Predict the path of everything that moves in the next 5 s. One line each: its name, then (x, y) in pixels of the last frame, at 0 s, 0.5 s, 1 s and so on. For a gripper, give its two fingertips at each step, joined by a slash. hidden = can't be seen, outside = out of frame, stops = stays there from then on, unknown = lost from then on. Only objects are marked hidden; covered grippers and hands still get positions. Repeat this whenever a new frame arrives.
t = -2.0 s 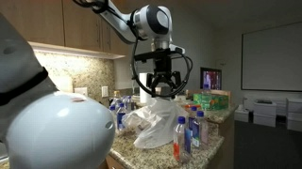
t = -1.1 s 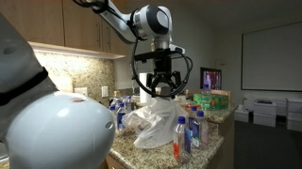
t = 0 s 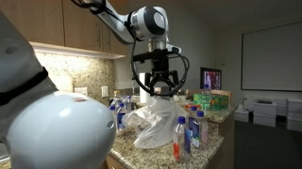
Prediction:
gripper: (171, 97)/(154, 96) (153, 94)/(138, 93) (133, 95)/(119, 92) (126, 106)/(112, 103) (122, 106)/(108, 105) (123, 103)/(109, 102) (119, 104)/(105, 103) (122, 109)/(108, 109) (126, 111)/(113, 111) (125, 109)/(111, 108) (120, 110)/(109, 108)

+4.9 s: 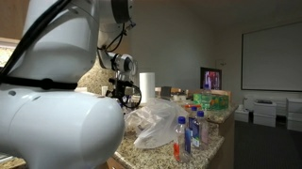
clear bottle with blue cap: hidden hidden hidden hidden (128, 120) (142, 116) (153, 119) (157, 125) (157, 126) (156, 126) (159, 131)
gripper: (121, 110)/(108, 107) (117, 111)/(111, 109) (117, 110)/(112, 109) (125, 107)/(119, 106) (130, 108)/(124, 108) (137, 106)/(131, 107) (150, 108)/(145, 111) (154, 119)/(149, 122) (151, 117)/(146, 120) (149, 119)/(144, 122) (154, 125)/(149, 130)

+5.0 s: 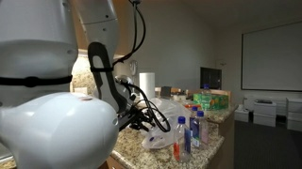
gripper: (154, 125)/(149, 130) (160, 127)/(149, 135) (162, 137)/(148, 143) (156, 130)/(141, 132) (144, 119)/(129, 117) (153, 100)/(137, 99) (187, 94)/(169, 96) (206, 102)/(186, 102) (206, 109)/(187, 108) (211, 115)/(193, 113) (206, 117)/(197, 116)

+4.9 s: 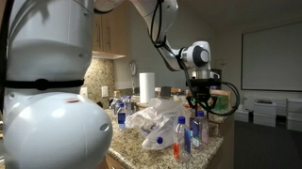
clear bottle with pink and blue labels: (200, 131) (206, 117) (208, 105) (182, 102) (156, 100) (136, 109) (136, 121) (144, 119) (147, 122) (146, 126) (147, 126)
gripper: (208, 117)/(197, 116) (205, 114)/(198, 113) (213, 85)/(207, 86) (187, 56)/(181, 58) (157, 72)/(151, 72) (140, 97)/(134, 97) (136, 111)/(131, 112) (142, 103)/(138, 106) (143, 111)/(139, 114) (140, 114)/(135, 118) (140, 117)/(136, 121)

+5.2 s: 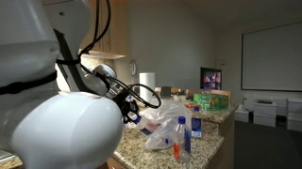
clear bottle with pink and blue labels: (148, 127) (152, 126) (157, 125) (157, 123) (157, 125) (159, 127) (161, 130) stops
gripper: (141, 118)/(137, 123) (143, 118)/(139, 123) (149, 117)/(145, 121) (149, 112)/(146, 116) (149, 116)/(145, 121) (151, 118)/(148, 123) (157, 124)/(153, 131) (161, 121)/(151, 132) (161, 128)/(148, 137) (159, 136)/(144, 141) (149, 118)/(134, 119)

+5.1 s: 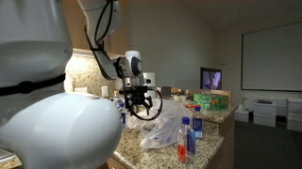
clear bottle with orange and blue labels: (186, 142) (186, 142) (186, 142) (186, 142) (186, 142) (186, 142) (186, 142) (188, 136) (190, 129) (191, 127) (186, 145)
gripper: (148, 115)/(133, 116) (142, 89)/(126, 89) (171, 91)/(153, 92) (187, 105)/(167, 104) (190, 111)/(171, 109) (193, 116)/(175, 112) (191, 125)/(176, 121) (187, 125)/(181, 123) (187, 123)/(181, 121) (184, 103)/(184, 103) (174, 84)/(173, 84)

